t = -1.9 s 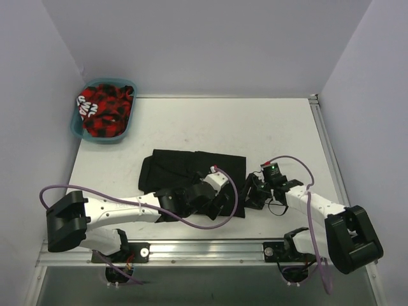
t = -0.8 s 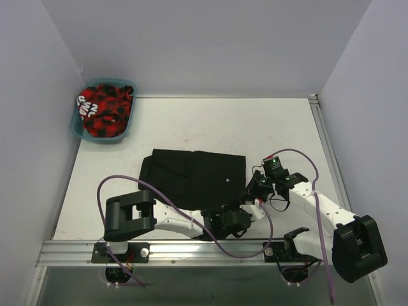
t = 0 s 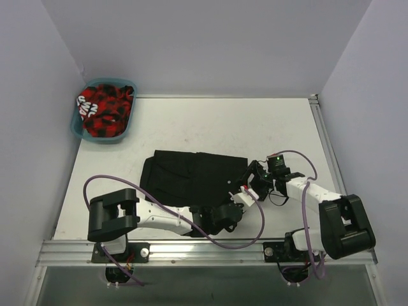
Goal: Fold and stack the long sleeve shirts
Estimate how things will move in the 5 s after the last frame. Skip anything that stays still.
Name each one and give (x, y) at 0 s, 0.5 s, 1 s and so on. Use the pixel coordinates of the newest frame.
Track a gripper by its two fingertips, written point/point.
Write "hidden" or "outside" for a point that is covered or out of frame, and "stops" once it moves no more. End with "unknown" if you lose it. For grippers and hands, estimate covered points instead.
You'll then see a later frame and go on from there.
black button-up shirt: (196, 183) (202, 186) (212, 187) (224, 186) (225, 188) (222, 187) (219, 187) (216, 189) (214, 191) stops
robot's left gripper: (239, 203)/(239, 204) (239, 203)/(248, 213) (173, 167)/(192, 167) (166, 188)/(171, 186) (184, 189)/(186, 188) (184, 194)/(186, 193) (180, 197)/(182, 196) (174, 197)/(177, 194) (174, 198)/(177, 195) (176, 198)/(180, 195) (179, 198)/(182, 195)
robot's right gripper: (234, 183)/(246, 194) (238, 188)/(239, 189) (250, 176)/(252, 177) (261, 171)/(263, 171) (259, 163)/(261, 163) (232, 167)/(234, 166) (216, 182)/(218, 180) (213, 187)/(216, 185) (204, 195)/(208, 194) (200, 196)/(206, 195) (202, 192)/(204, 192)

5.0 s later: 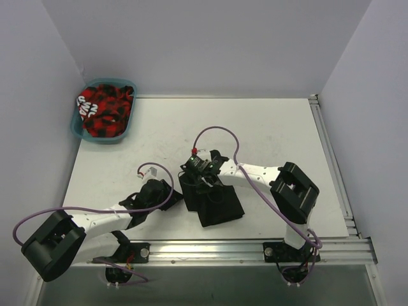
robot's left gripper: (179, 198)/(183, 195) (185, 197)/(188, 194) (190, 197)/(190, 197) (190, 197)/(190, 197) (188, 196)/(189, 196) (181, 188)/(191, 184) (199, 193)/(203, 191) (197, 202)/(201, 200) (192, 167)/(197, 164) (197, 175)/(197, 175) (195, 174)/(200, 171)
robot's right gripper: (202, 192)/(204, 191) (202, 190)/(204, 190) (203, 188)/(205, 188) (202, 188)/(205, 188) (197, 192)/(210, 188) (204, 178)/(217, 175) (219, 195)/(227, 195) (228, 195)/(234, 196) (212, 149)/(219, 151) (213, 155)/(219, 159) (222, 148)/(228, 152)

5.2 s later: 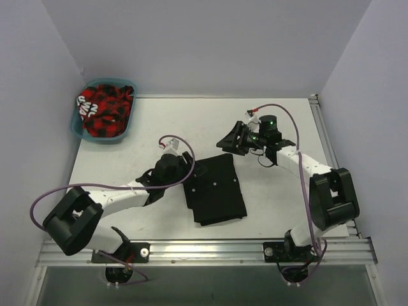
black button-up shirt: (215, 189) (217, 188) (214, 176) stops
robot's left gripper: (199, 172)/(207, 169) (202, 197)/(206, 195) (197, 178)/(204, 175) (200, 203)/(206, 202) (202, 204)/(205, 203) (201, 204)/(205, 202) (195, 201)/(199, 199) (197, 147)/(206, 142) (206, 151)/(211, 148) (199, 150)/(203, 147) (203, 165)/(210, 162)
robot's right gripper: (217, 146)/(223, 149) (215, 173)/(220, 178) (215, 159)/(221, 164) (208, 175)/(214, 179) (215, 185)/(220, 189) (220, 197)/(225, 202) (229, 192)/(234, 196) (225, 137)/(231, 142) (222, 140)/(226, 146) (236, 140)/(240, 146) (238, 164)/(243, 168)

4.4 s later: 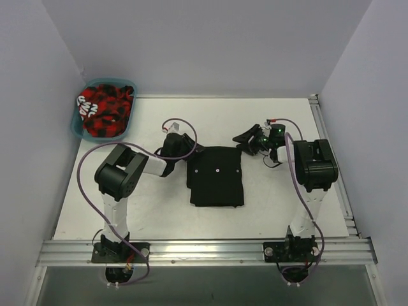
robot's left gripper: (201, 150)/(204, 148) (202, 156)/(209, 153) (197, 200)/(202, 199) (194, 201)/(203, 199) (179, 179)/(186, 177) (185, 180)/(189, 179) (189, 179)/(191, 178) (191, 175)/(191, 175) (188, 175)/(190, 175) (191, 178)/(196, 177) (198, 203)/(199, 202)
robot's right gripper: (234, 140)/(237, 146) (239, 154)/(245, 159) (242, 192)/(248, 195) (238, 200)/(246, 202) (233, 196)/(243, 197) (233, 199)/(240, 199) (235, 199)/(239, 199) (239, 200)/(240, 200) (238, 201)/(243, 200) (232, 187)/(239, 187) (232, 198)/(237, 200)

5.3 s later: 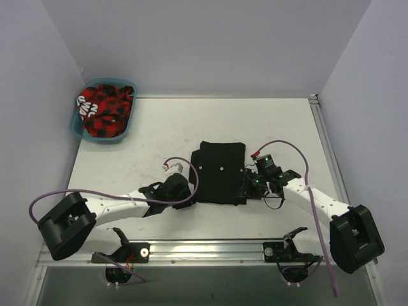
black button-up shirt: (219, 173) (219, 174) (214, 178) (214, 178) (206, 173) (201, 170) (201, 170) (201, 170) (200, 170) stops
robot's left gripper: (191, 202)/(195, 201) (197, 191)/(203, 190) (171, 167)/(178, 165) (185, 183)/(201, 181) (173, 185)/(185, 182) (163, 167)/(183, 168) (210, 182)/(226, 198) (223, 185)/(231, 201) (224, 192)/(224, 192) (221, 188)/(221, 188) (222, 192)/(222, 192)
robot's right gripper: (236, 195)/(242, 196) (238, 193)/(245, 195) (198, 203)/(205, 203) (238, 163)/(245, 166) (235, 177)/(241, 180) (226, 181)/(237, 186) (255, 176)/(273, 189) (266, 179)/(281, 195) (262, 179)/(276, 195) (242, 173)/(253, 190) (220, 165)/(226, 182)

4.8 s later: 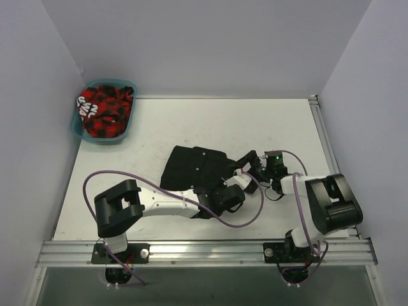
black button-up shirt: (197, 171) (198, 173) (199, 174) (213, 174) (248, 167) (279, 164) (264, 178) (256, 176) (256, 176) stops
robot's left gripper: (221, 192)/(221, 192) (222, 187)/(222, 187) (224, 189)/(224, 189) (218, 185)/(235, 193) (145, 154)/(166, 152) (133, 172)/(153, 168) (131, 171)/(151, 167) (130, 171)/(150, 166) (134, 169)/(153, 165) (202, 171)/(219, 170) (219, 191)/(223, 191)
robot's right gripper: (227, 167)/(235, 184) (216, 165)/(223, 181) (215, 167)/(220, 180) (222, 178)/(223, 180) (258, 153)/(260, 153) (291, 142)/(293, 141) (242, 172)/(243, 171) (220, 179)/(229, 170) (221, 164)/(232, 161) (250, 171)/(261, 173) (248, 174)/(259, 177)

